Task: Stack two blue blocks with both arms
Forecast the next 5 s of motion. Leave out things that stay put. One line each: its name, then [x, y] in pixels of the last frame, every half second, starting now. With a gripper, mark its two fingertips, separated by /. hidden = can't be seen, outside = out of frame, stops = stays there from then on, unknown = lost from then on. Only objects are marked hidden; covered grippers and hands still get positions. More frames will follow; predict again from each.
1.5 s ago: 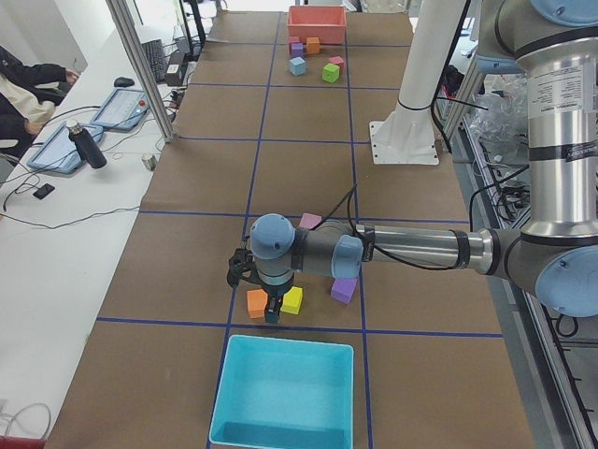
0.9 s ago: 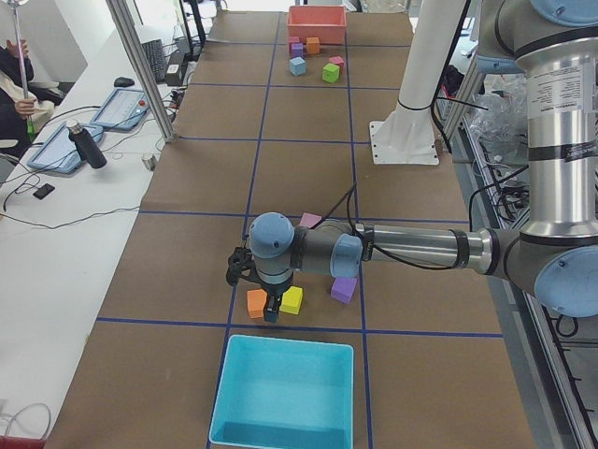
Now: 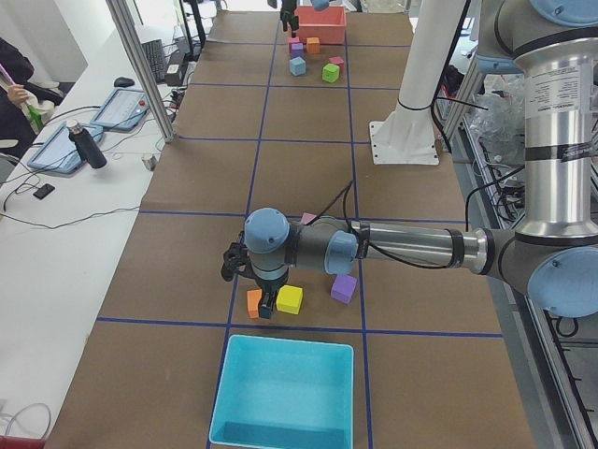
light blue block: [297, 66] [297, 66] [297, 66] [297, 66] [297, 66] [296, 67] [291, 72] [285, 77] [288, 93] [294, 114] [300, 134]
robot's right gripper: [293, 37]/[285, 31] [294, 58]/[287, 51] [294, 63]/[287, 55] [297, 66]/[290, 58] [300, 71]/[293, 63] [302, 73]/[296, 67] [297, 69]/[292, 64] [284, 76]/[282, 71] [288, 112]/[288, 105] [296, 136]/[298, 128] [301, 141]/[302, 133]

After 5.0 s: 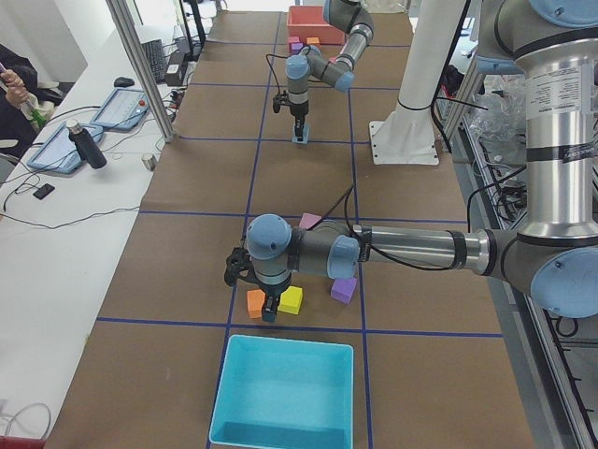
robot's left gripper: [273, 314]/[281, 282] [273, 314]/[281, 282] [273, 314]/[281, 282] [273, 315]/[282, 283] [270, 309]/[279, 278] [256, 298]/[268, 267] [244, 292]/[259, 263] [241, 270]/[256, 244] [253, 250]/[264, 225] [268, 240]/[278, 218] [275, 239]/[285, 219]
robot's right gripper: [301, 141]/[302, 133] [301, 142]/[302, 133] [301, 143]/[301, 132] [294, 132]/[295, 119] [283, 104]/[284, 92] [281, 65]/[279, 54] [294, 23]/[290, 14] [310, 1]/outside stops

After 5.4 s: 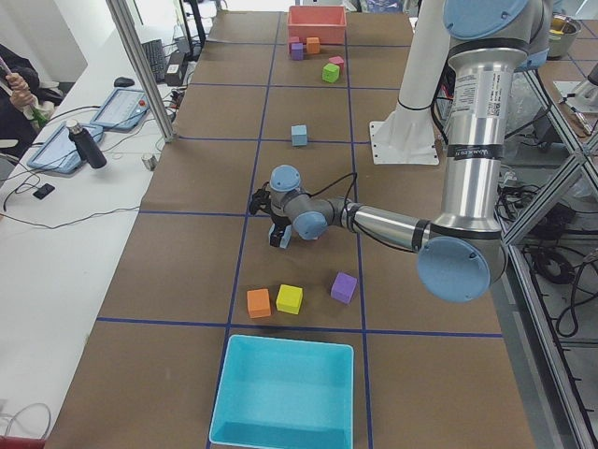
light blue block: [279, 236] [279, 236] [280, 212] [282, 176] [283, 139] [293, 118] [295, 116] [296, 119] stops
robot's left gripper: [277, 244]/[287, 223] [276, 246]/[285, 226] [278, 239]/[284, 226] [271, 197]/[276, 184] [283, 148]/[284, 138] [295, 125]/[294, 116] [296, 127]/[295, 118] [296, 131]/[296, 122] stops

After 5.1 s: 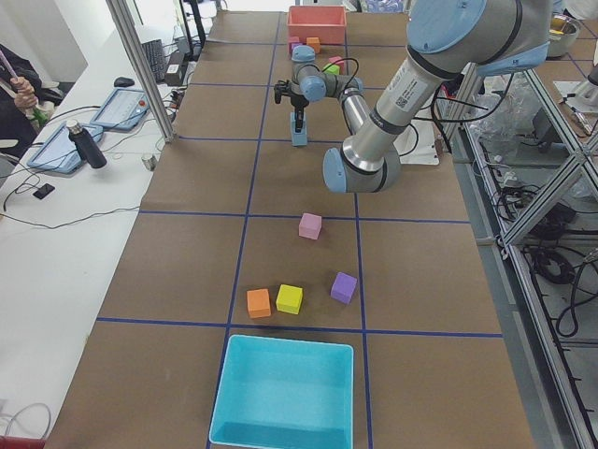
robot's left gripper: [298, 132]/[298, 123] [299, 132]/[299, 124] [299, 133]/[299, 122] [300, 126]/[300, 111] [297, 113]/[298, 97] [283, 141]/[288, 125] [257, 194]/[269, 175] [243, 285]/[259, 259] [254, 350]/[266, 317] [260, 338]/[271, 304] [268, 340]/[278, 306]

